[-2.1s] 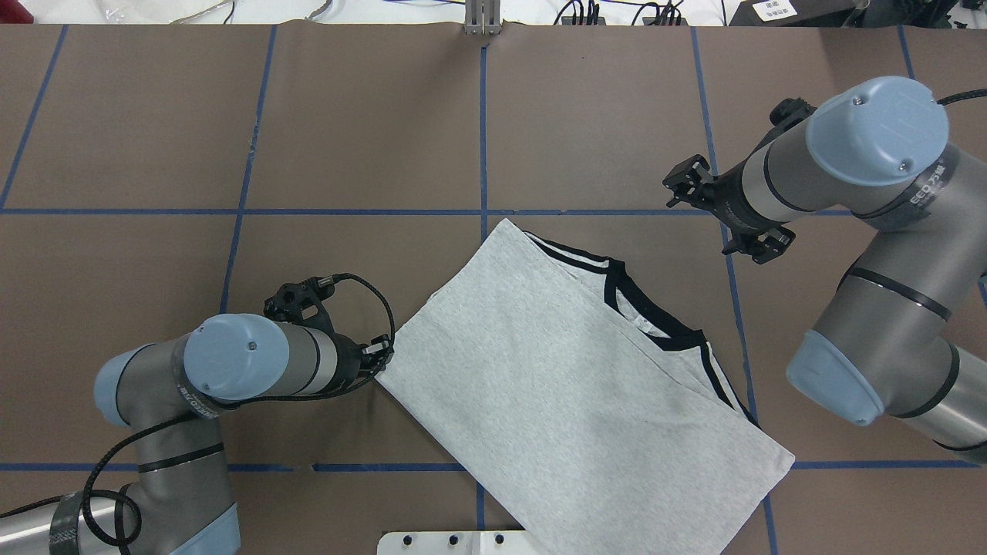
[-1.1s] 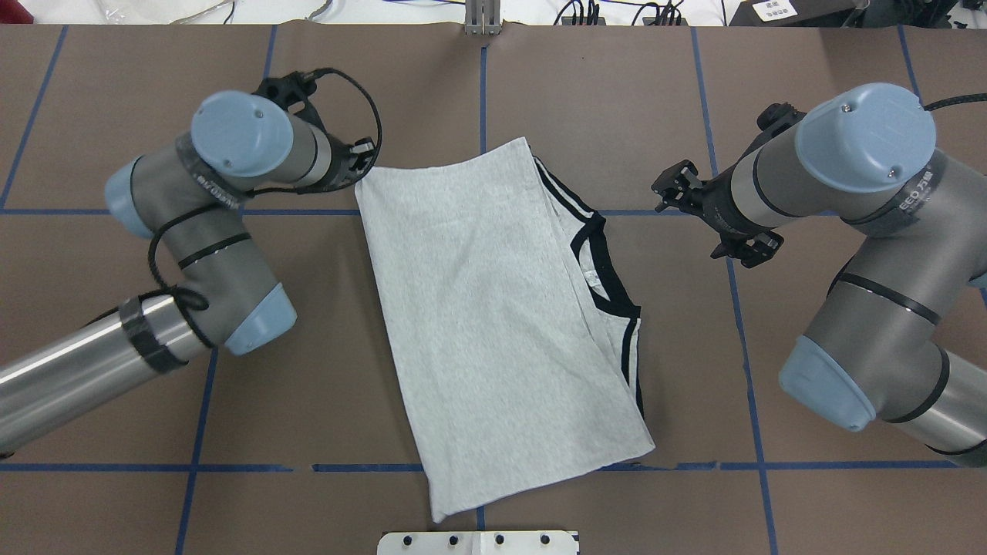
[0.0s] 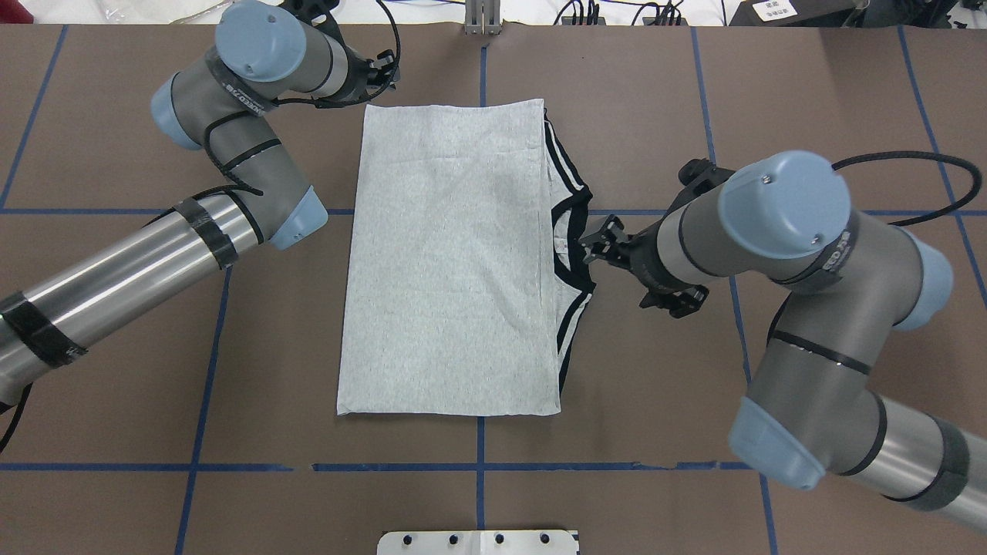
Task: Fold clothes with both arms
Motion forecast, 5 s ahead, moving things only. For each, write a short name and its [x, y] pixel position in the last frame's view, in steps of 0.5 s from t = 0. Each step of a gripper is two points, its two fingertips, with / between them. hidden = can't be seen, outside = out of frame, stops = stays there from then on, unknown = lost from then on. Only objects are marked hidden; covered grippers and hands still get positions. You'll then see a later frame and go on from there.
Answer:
robot's left gripper: [369, 98]/[390, 88] [352, 121]/[375, 110] [349, 123]/[373, 112] [349, 122]/[374, 111] [350, 122]/[375, 110] [348, 122]/[373, 110] [346, 123]/[371, 111] [338, 128]/[363, 116] [355, 204]/[378, 187] [354, 338]/[378, 319] [343, 384]/[368, 364]
robot's right gripper: [591, 259]/[643, 299] [521, 332]/[571, 371] [505, 363]/[553, 402] [510, 368]/[557, 406] [512, 367]/[558, 404] [518, 370]/[553, 401] [528, 379]/[542, 392] [529, 375]/[532, 378] stops

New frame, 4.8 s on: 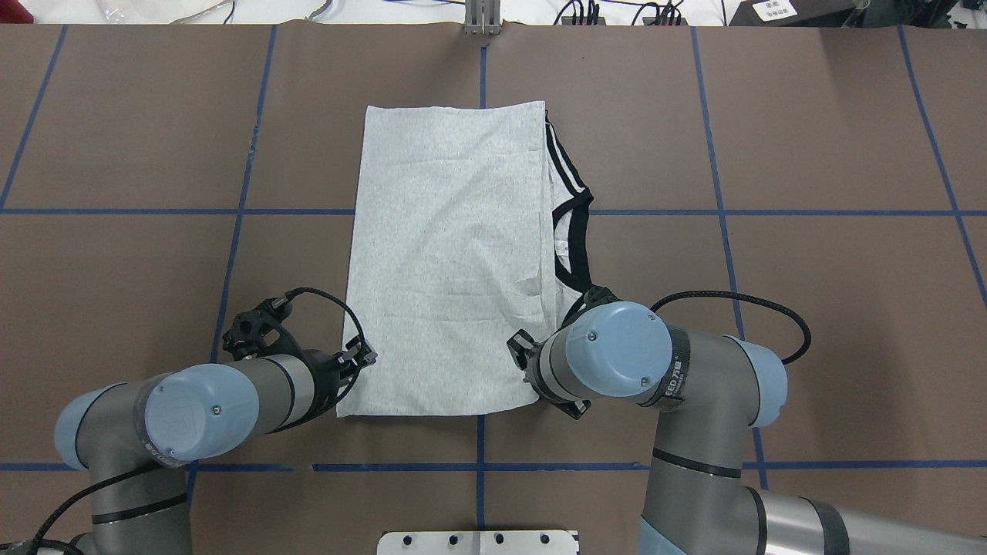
grey T-shirt with black trim: [460, 261] [460, 261] [460, 261] [460, 261] [460, 261] [465, 266] [471, 276] [477, 294] [483, 311] [486, 303] [484, 290]
robot's left gripper: [348, 375]/[372, 356] [339, 398]/[364, 378] [336, 417]/[362, 397] [338, 423]/[361, 406] [343, 419]/[353, 411] [346, 415]/[346, 414] [367, 445]/[367, 445] [381, 510]/[381, 510] [379, 432]/[380, 431] [370, 307]/[370, 307] [370, 248]/[371, 247]
robot's right gripper: [530, 379]/[533, 382] [529, 379]/[532, 383] [530, 380]/[532, 383] [530, 380]/[533, 383] [530, 379]/[533, 382] [532, 378]/[535, 381] [555, 399]/[558, 402] [586, 453]/[589, 457] [577, 379]/[580, 383] [562, 292]/[565, 295] [551, 237]/[554, 240]

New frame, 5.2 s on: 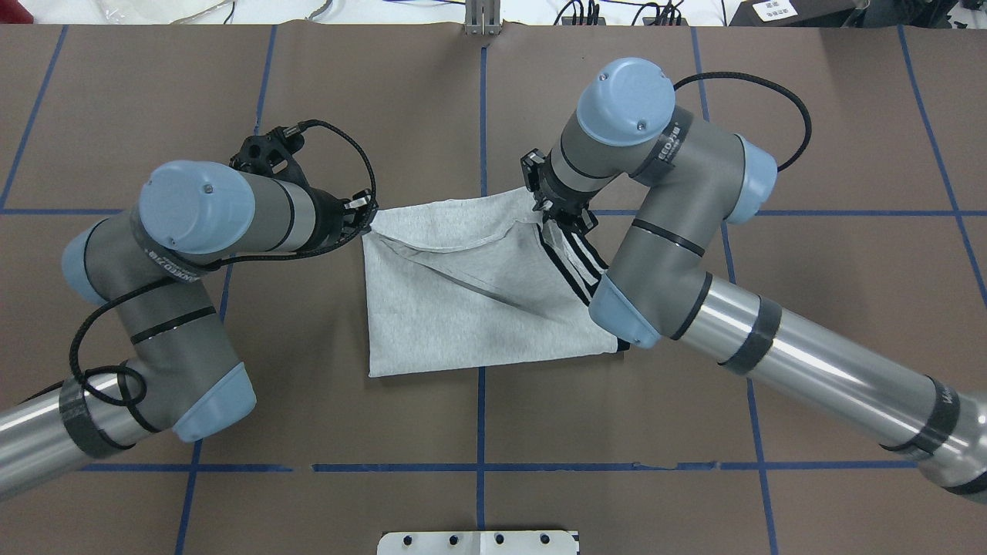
robot's left gripper: [366, 226]/[366, 226] [336, 165]/[363, 151] [292, 127]/[321, 119] [134, 127]/[167, 135] outside outside outside outside outside stops
robot's right gripper: [540, 211]/[547, 219] [546, 128]/[582, 157] [631, 97]/[680, 126] [843, 124]/[899, 136] [958, 173]/outside outside outside outside outside outside outside

